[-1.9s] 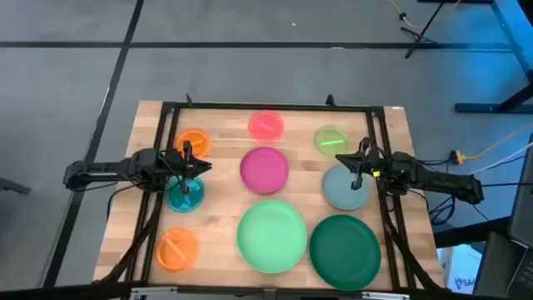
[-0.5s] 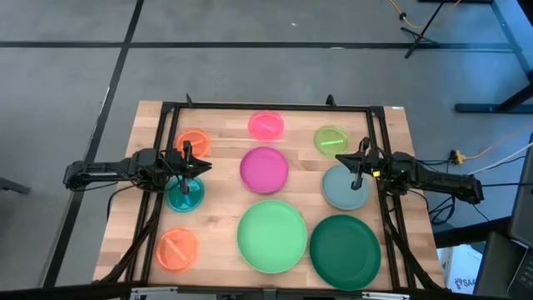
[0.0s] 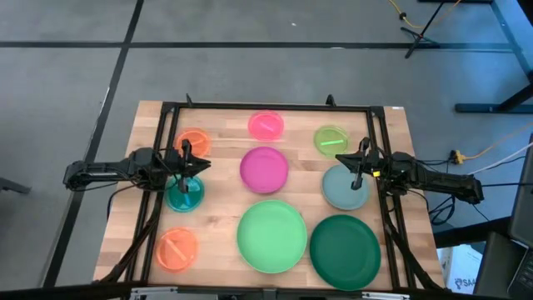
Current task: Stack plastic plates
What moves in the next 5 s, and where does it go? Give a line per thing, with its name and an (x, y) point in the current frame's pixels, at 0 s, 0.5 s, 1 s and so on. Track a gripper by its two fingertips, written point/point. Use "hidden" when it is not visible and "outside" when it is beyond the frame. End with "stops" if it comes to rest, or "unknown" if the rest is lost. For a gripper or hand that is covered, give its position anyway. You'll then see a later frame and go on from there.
robot's left gripper: (210, 163)/(210, 165) (205, 158)/(204, 160) (210, 159)/(210, 161) (222, 173)/(221, 175) (231, 177)/(230, 179) stops
robot's right gripper: (336, 156)/(336, 156) (336, 157)/(336, 157) (334, 160)/(334, 160) (329, 173)/(329, 173) (327, 199)/(327, 199) (328, 221)/(328, 220) (334, 219)/(333, 212) (330, 221)/(329, 211) (331, 221)/(330, 214) (331, 217)/(331, 216) (333, 221)/(333, 221)

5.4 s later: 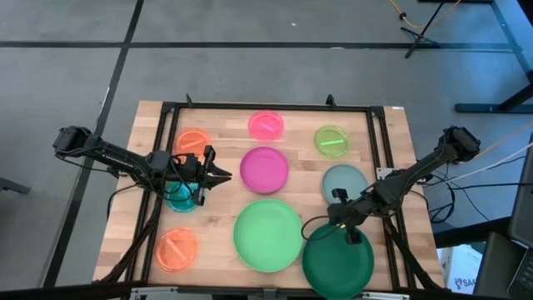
large dark green plate: (338, 261) (324, 257) (296, 238) (278, 231) (277, 232) (280, 235) stops
large light green plate: (267, 235) (267, 235) (267, 235) (269, 235) (274, 236) (279, 237) hidden hidden hidden hidden hidden
robot's right gripper: (330, 224)/(330, 224) (320, 219)/(320, 219) (300, 200)/(300, 200) (283, 193)/(283, 193) (280, 198)/(280, 198) (281, 201)/(281, 196) (300, 194)/(300, 184) (322, 186)/(324, 177) (322, 188)/(324, 180) (299, 175)/(302, 168) (290, 166)/(295, 160)

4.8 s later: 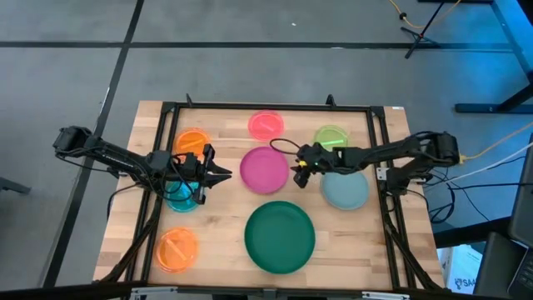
magenta plate: (264, 170) (264, 170) (266, 170) (269, 171) (272, 171) (277, 171) (281, 202) (280, 234) stops
robot's right gripper: (291, 168)/(296, 161) (287, 167)/(291, 161) (282, 170)/(285, 166) (285, 162)/(285, 161) (285, 151)/(285, 151) (290, 146)/(290, 146) (285, 176)/(285, 176) (279, 205)/(279, 205) (280, 211)/(280, 210) (280, 211)/(280, 204) (300, 200)/(301, 193)

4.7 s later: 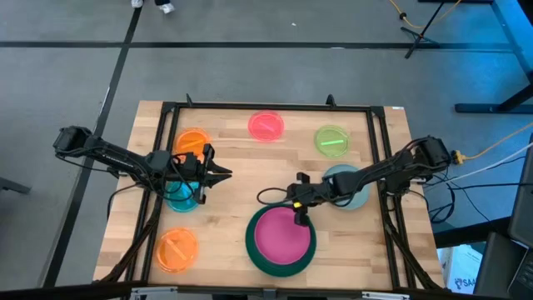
grey-blue plate: (345, 187) (345, 187) (345, 187) (344, 187) (338, 186) (329, 185) (320, 184) (305, 193) (289, 225) (286, 234) (285, 233)
robot's right gripper: (285, 207)/(286, 200) (308, 197)/(310, 190) (329, 198)/(331, 192) (327, 203)/(330, 197) (330, 205)/(332, 199) (331, 204)/(331, 203) (323, 205)/(323, 205) (312, 216)/(312, 216) (305, 246)/(305, 246) (304, 255)/(304, 255) (300, 248)/(299, 247)

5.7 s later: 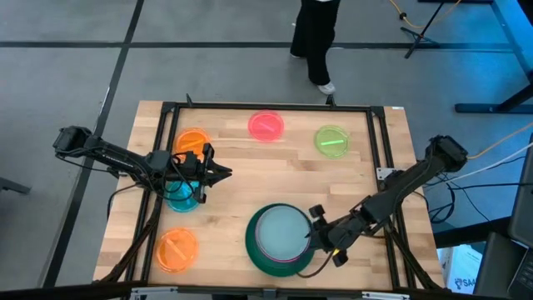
small translucent lime plate: (331, 141) (331, 141) (331, 141) (331, 141) (331, 141) (331, 141) (331, 139) (327, 137) (307, 154) (289, 184) (284, 211)
robot's right gripper: (310, 246)/(306, 238) (313, 221)/(311, 213) (319, 190)/(320, 183) (328, 169)/(330, 162) (328, 161)/(330, 155) (325, 157)/(327, 150) (324, 152)/(325, 150) (321, 153)/(321, 153) (306, 167)/(306, 167) (295, 198)/(295, 198) (298, 235)/(298, 235)

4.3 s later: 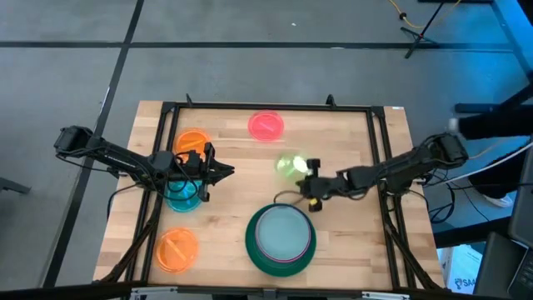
small translucent lime plate: (293, 168) (284, 208) (283, 215) (282, 221) (281, 227) stops
robot's left gripper: (234, 169)/(234, 171) (234, 169)/(234, 171) (234, 169)/(234, 171) (234, 169)/(234, 171) (234, 168)/(233, 170) (240, 170)/(239, 178) (259, 185)/(258, 194) (255, 195)/(255, 204) (230, 219)/(230, 227) (196, 228)/(196, 236) (188, 225)/(188, 233)
robot's right gripper: (297, 183)/(297, 183) (295, 223)/(295, 223) (296, 244)/(296, 244) (294, 245)/(294, 244) (288, 246)/(286, 238) stops

